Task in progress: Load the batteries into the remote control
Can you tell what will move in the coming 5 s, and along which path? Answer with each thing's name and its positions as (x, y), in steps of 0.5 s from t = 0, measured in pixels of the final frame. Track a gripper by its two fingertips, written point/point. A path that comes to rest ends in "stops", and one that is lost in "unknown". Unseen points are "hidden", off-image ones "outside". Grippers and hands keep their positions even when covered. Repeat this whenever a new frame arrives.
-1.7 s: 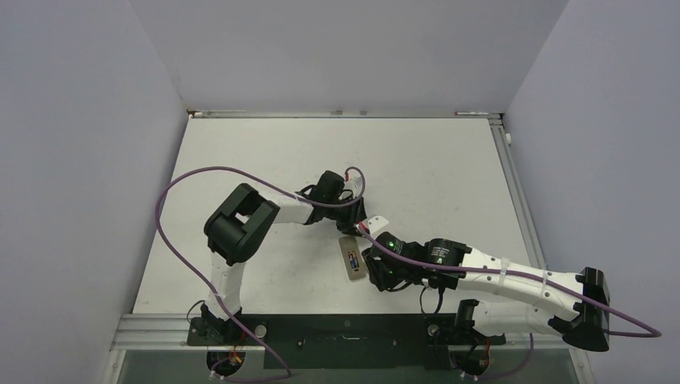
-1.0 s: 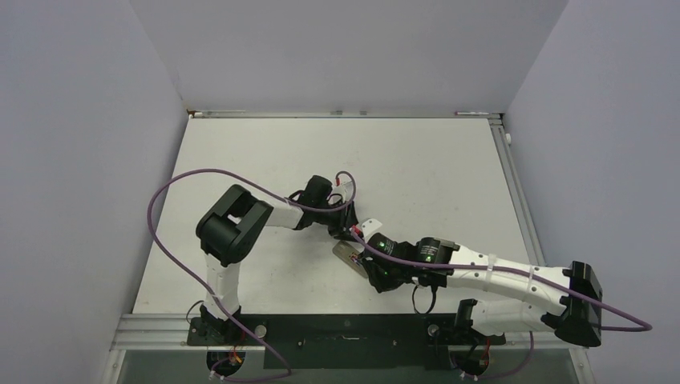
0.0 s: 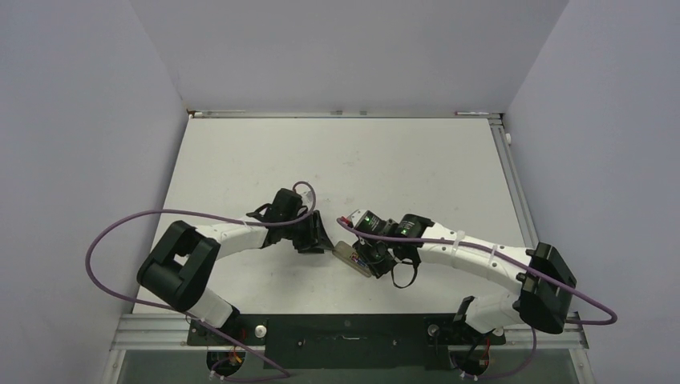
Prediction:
robot's left gripper: (324, 250)/(333, 247) (331, 263)/(339, 260) (339, 259)/(346, 256) (341, 255)/(348, 252) (332, 252)/(341, 249) (314, 248)/(324, 245) (306, 248)/(317, 246) stops
robot's right gripper: (374, 272)/(380, 266) (375, 269)/(381, 264) (373, 271)/(379, 265) (372, 271)/(378, 266) (368, 269)/(374, 264) (364, 268)/(371, 263) stops

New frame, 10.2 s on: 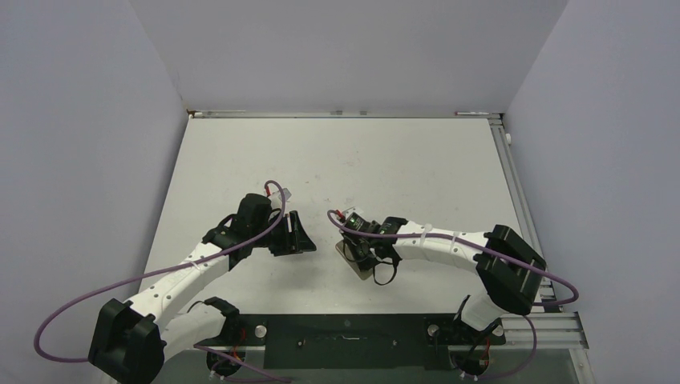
robot's left gripper: (303, 249)/(315, 247) (303, 249)/(315, 247) (303, 249)/(315, 247) (303, 249)/(315, 247) (296, 247)/(311, 244) (277, 232)/(305, 230) (260, 224)/(291, 223) (247, 223)/(279, 221) stops
robot's right gripper: (360, 266)/(364, 264) (359, 257)/(363, 255) (358, 258)/(361, 257) (359, 257)/(362, 256) (358, 246)/(371, 241) (365, 226)/(392, 217) (384, 215)/(416, 208) (392, 210)/(426, 204) (396, 209)/(430, 204) (394, 209)/(427, 204) (370, 240)/(398, 228)

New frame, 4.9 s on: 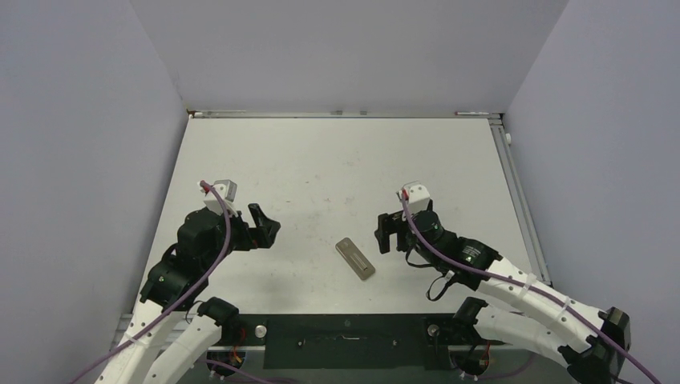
white remote control with beige back: (355, 259) (355, 259) (355, 259) (355, 259) (354, 258) (346, 249) (337, 241) (329, 235) (321, 238) (317, 241) (316, 242)
beige battery cover: (360, 265) hidden hidden hidden hidden hidden hidden (333, 244) (325, 247) (321, 250) (320, 251)
robot's left gripper: (248, 223)/(279, 223) (248, 222)/(279, 222) (247, 222)/(278, 222) (247, 222)/(278, 221) (256, 227)/(285, 226) (286, 235)/(305, 232) (307, 231)/(315, 228) (313, 226)/(315, 223) stops
robot's right gripper: (376, 233)/(405, 222) (356, 265)/(380, 249) (354, 274)/(375, 260) (355, 273)/(369, 263) (354, 270)/(368, 261) (355, 254)/(370, 249) (339, 252)/(349, 248) (331, 250)/(334, 247) (323, 253)/(325, 251) (320, 257)/(322, 255) (319, 258)/(321, 255)

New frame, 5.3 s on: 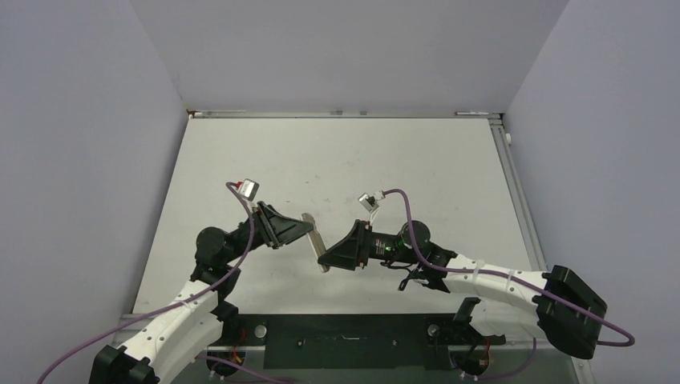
white remote control with beige back: (316, 243) (318, 248) (324, 249) (328, 254) (335, 256) (340, 258) stops
robot's left gripper: (315, 225)/(312, 224) (315, 230)/(314, 228) (319, 232)/(324, 230) (322, 242)/(334, 238) (327, 241)/(341, 238) (332, 246)/(347, 244) (333, 249)/(351, 246) (327, 248)/(357, 245) (326, 237)/(357, 236) (309, 222)/(340, 224) (284, 218)/(315, 223)
robot's right gripper: (319, 258)/(321, 254) (330, 251)/(340, 241) (353, 244)/(373, 229) (371, 240)/(396, 228) (377, 241)/(402, 231) (380, 243)/(406, 234) (379, 244)/(405, 235) (381, 245)/(407, 235) (385, 237)/(413, 229) (394, 227)/(424, 223) (404, 221)/(435, 219)

